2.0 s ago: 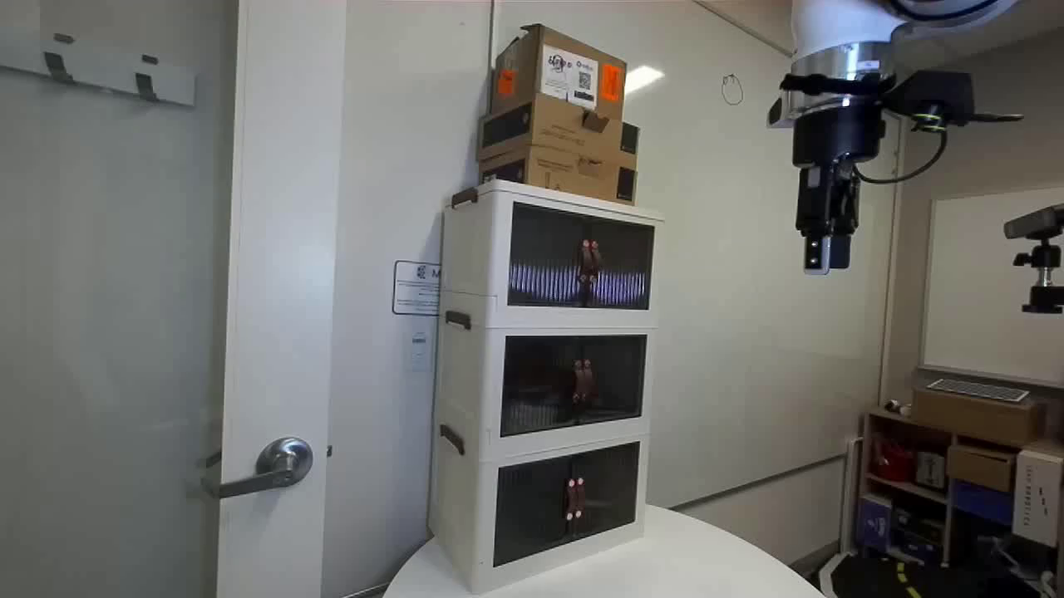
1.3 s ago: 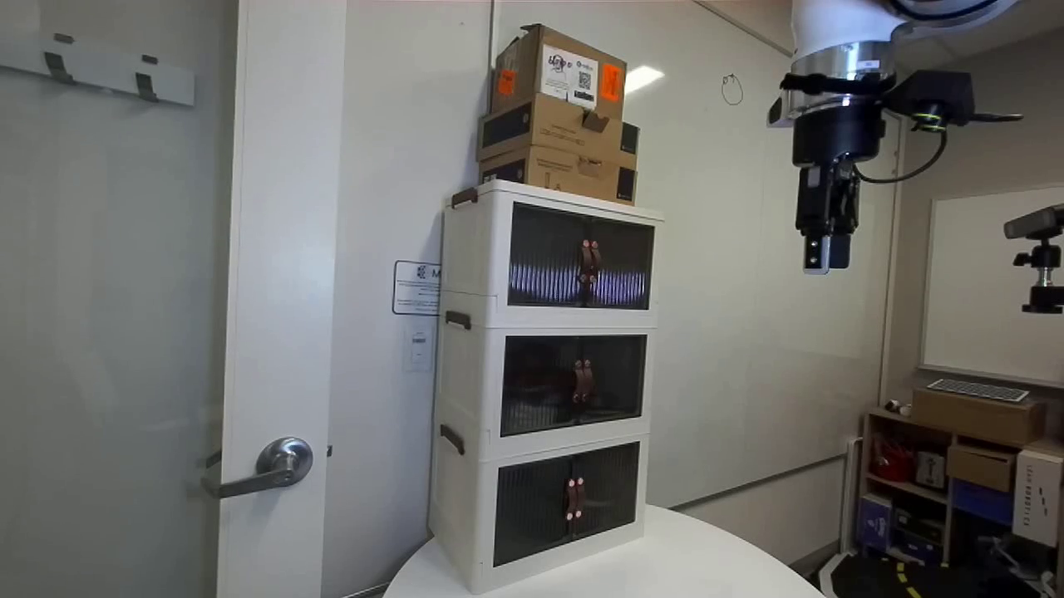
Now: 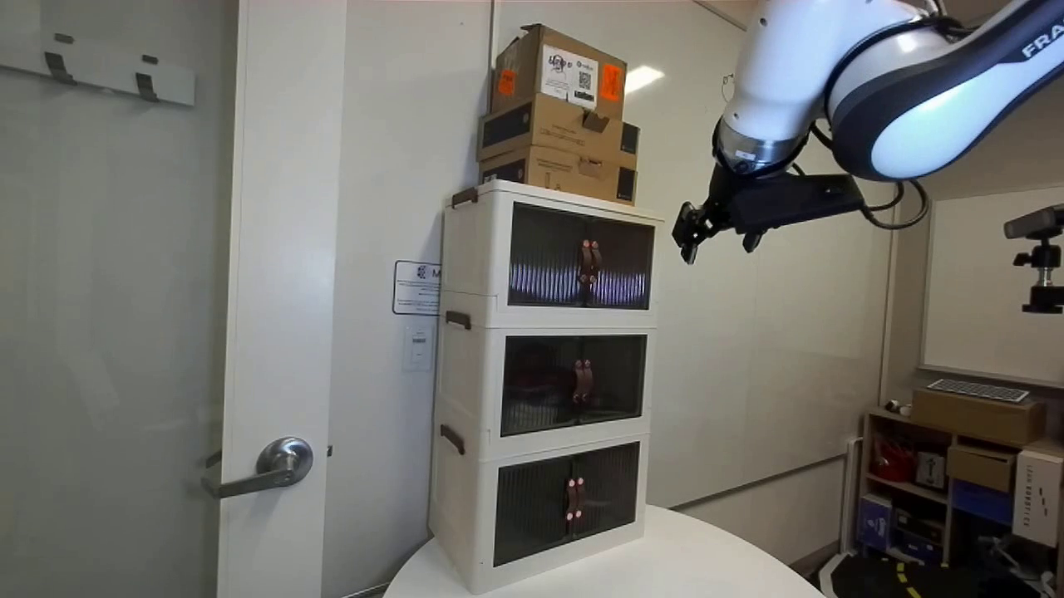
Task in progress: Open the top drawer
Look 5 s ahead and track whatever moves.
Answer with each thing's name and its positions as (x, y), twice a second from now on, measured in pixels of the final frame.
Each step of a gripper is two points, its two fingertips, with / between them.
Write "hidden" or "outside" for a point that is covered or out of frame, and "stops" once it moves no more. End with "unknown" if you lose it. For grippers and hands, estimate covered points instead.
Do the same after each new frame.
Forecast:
gripper: (741, 248)/(687, 259) (711, 206)/(657, 212) (661, 168)/(607, 170) (648, 204)/(595, 200) (626, 212)/(574, 208) (621, 210)/(570, 208) (610, 208)/(561, 203) (592, 210)/(547, 201) (613, 235)/(571, 228) (618, 257)/(577, 248) (634, 271)/(594, 261)

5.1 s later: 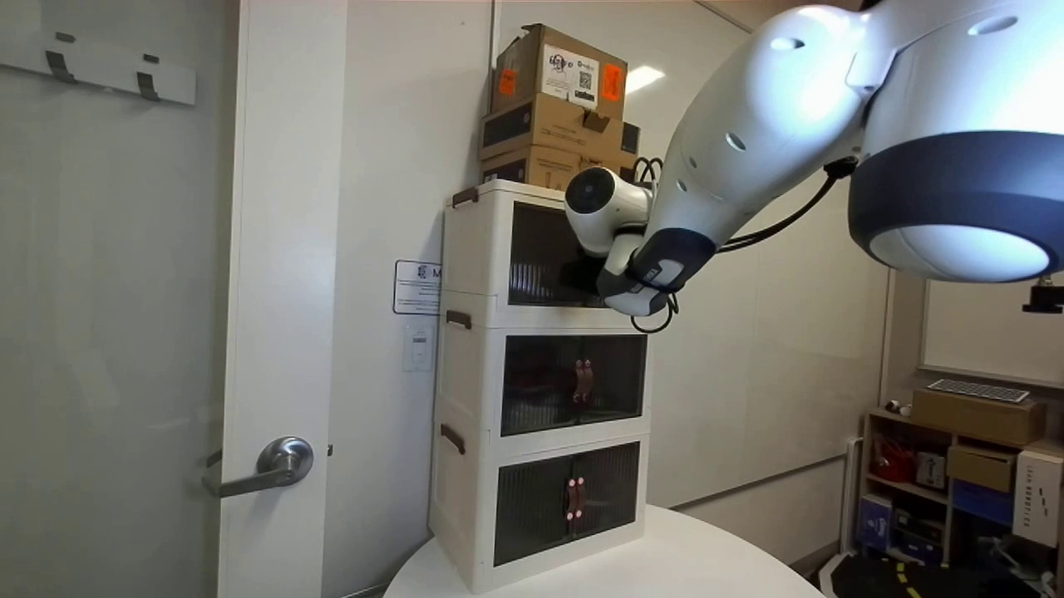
gripper: (635, 273)/(595, 263) (623, 272)/(584, 261) (623, 265)/(584, 255) (618, 266)/(579, 258) (616, 271)/(577, 265) (624, 266)/(584, 262) (637, 266)/(597, 262) (645, 267)/(603, 263) (625, 259)/(580, 251) (614, 250)/(568, 236) (595, 232)/(546, 213)

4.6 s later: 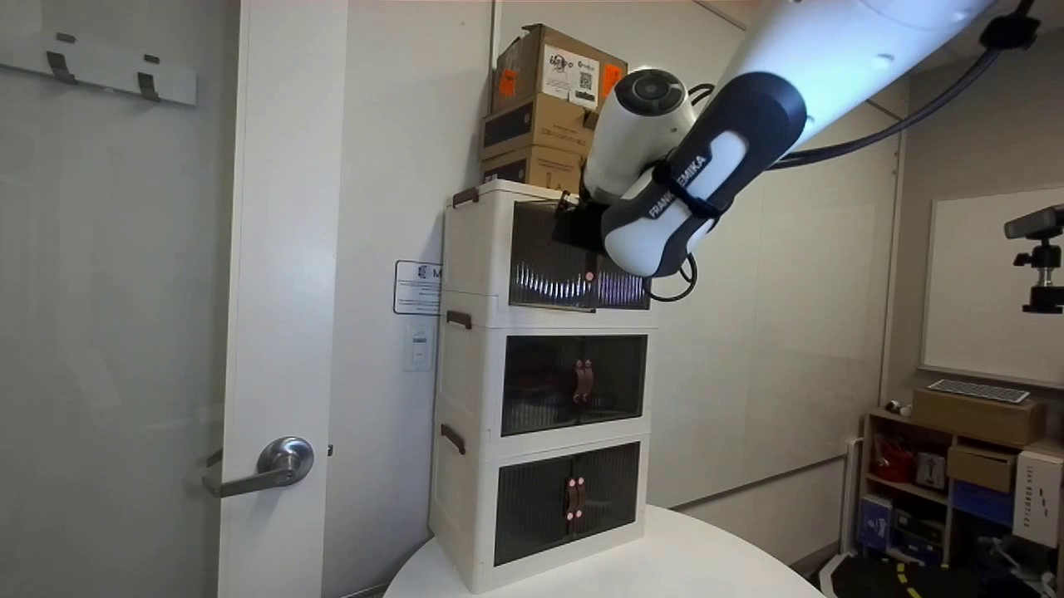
gripper: (611, 247)/(565, 233) (595, 230)/(545, 213) (623, 234)/(565, 229) (631, 236)/(572, 233) (629, 244)/(570, 243) (612, 256)/(560, 250) (607, 235)/(571, 219) (639, 233)/(620, 204) (700, 233)/(668, 207) (712, 232)/(670, 214) (711, 231)/(669, 213)

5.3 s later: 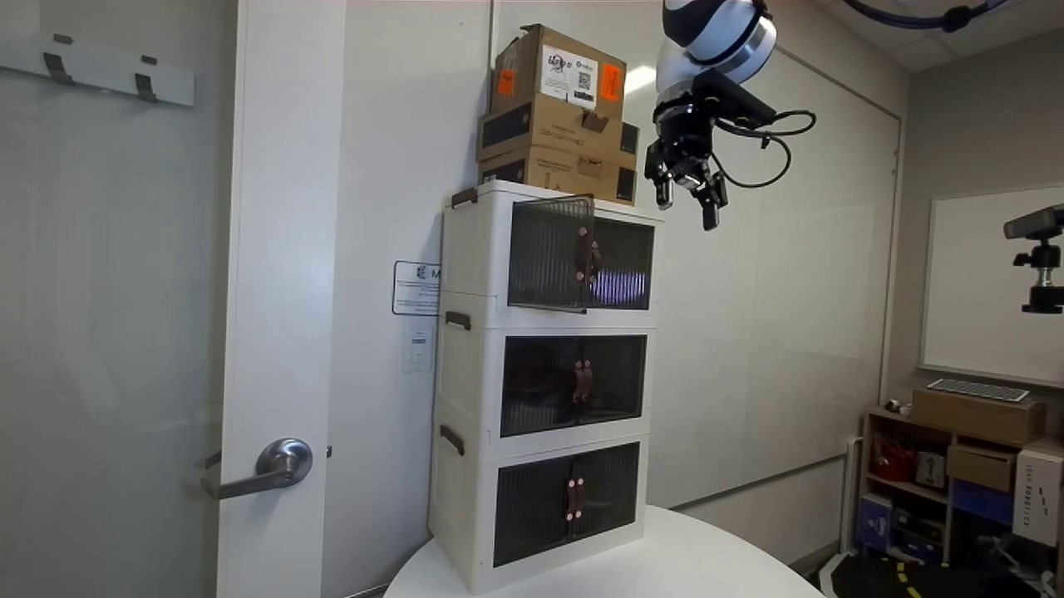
gripper: (711, 230)/(669, 213) (711, 230)/(669, 213) (711, 230)/(669, 213) (711, 230)/(669, 213) (711, 230)/(669, 213) (711, 230)/(669, 213) (711, 230)/(669, 213) (710, 230)/(681, 215) (693, 229)/(682, 220) (654, 249)/(647, 239) (617, 259)/(616, 249)

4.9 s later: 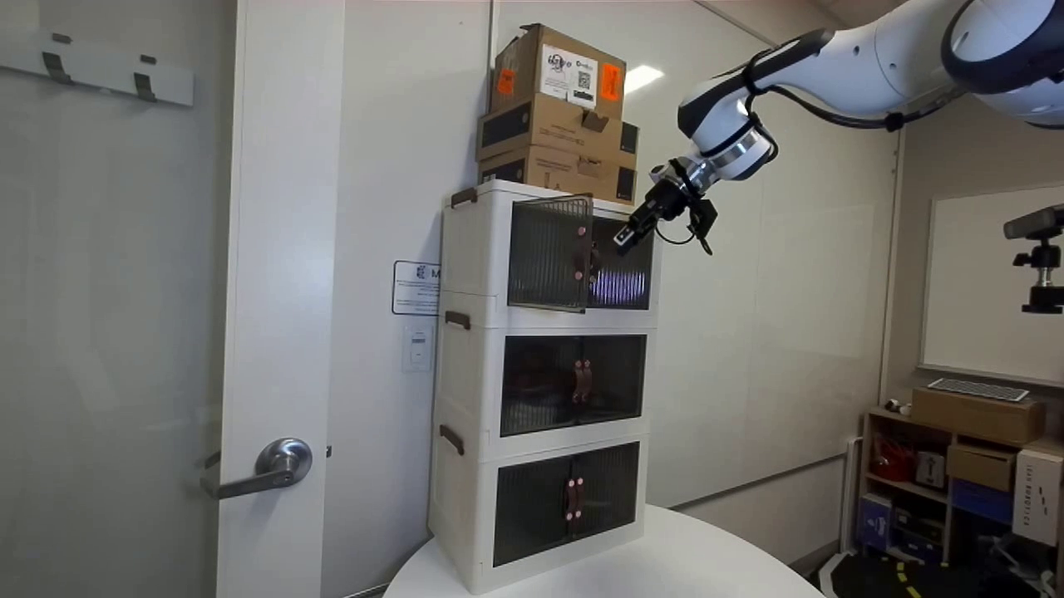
gripper: (620, 257)/(618, 247) (613, 274)/(611, 265) (609, 267)/(603, 257) (600, 261)/(593, 249) (598, 261)/(591, 250) (593, 262)/(588, 249) (598, 265)/(589, 251) (573, 283)/(558, 265) (615, 306)/(591, 294) (643, 310)/(616, 299) (645, 278)/(619, 264)

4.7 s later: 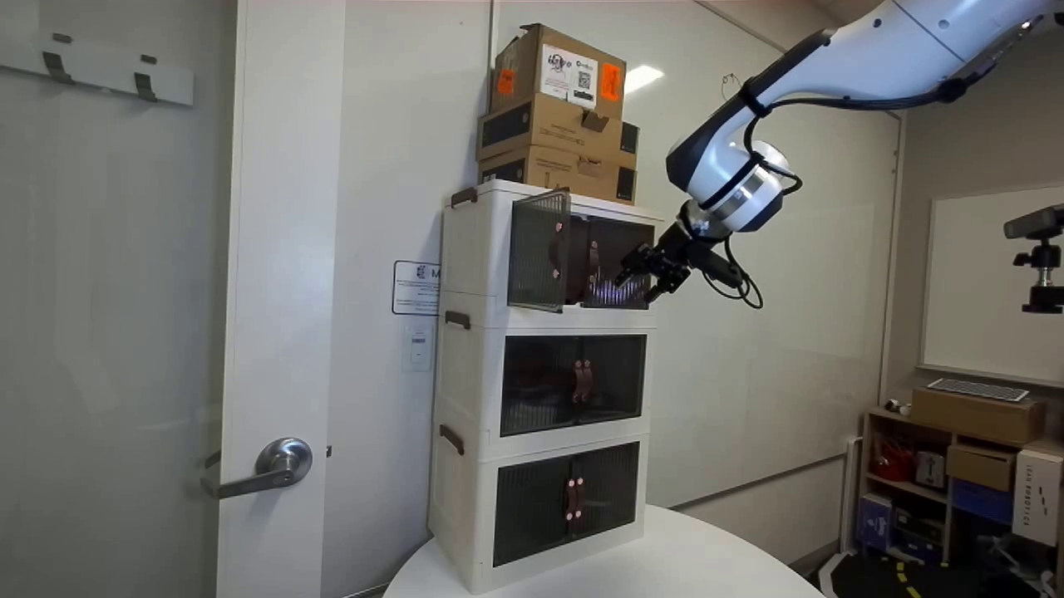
tinted ribbed cabinet door: (539, 251) (536, 251) (533, 251) (533, 251) (533, 251) (532, 251) (529, 251) (521, 249) stops
tinted ribbed cabinet door: (619, 264) (619, 264) (619, 264) (619, 264) (619, 264) (617, 264) (616, 264) (621, 264) (636, 264) (654, 264) (665, 264)
gripper: (644, 301)/(617, 289) (643, 268)/(618, 255) (620, 253)/(599, 239) (604, 262)/(584, 249) (596, 264)/(576, 249) (589, 264)/(572, 243) (586, 262)/(572, 241) (594, 263)/(583, 242) (622, 264)/(615, 241) (670, 265)/(652, 243) (705, 259)/(673, 243)

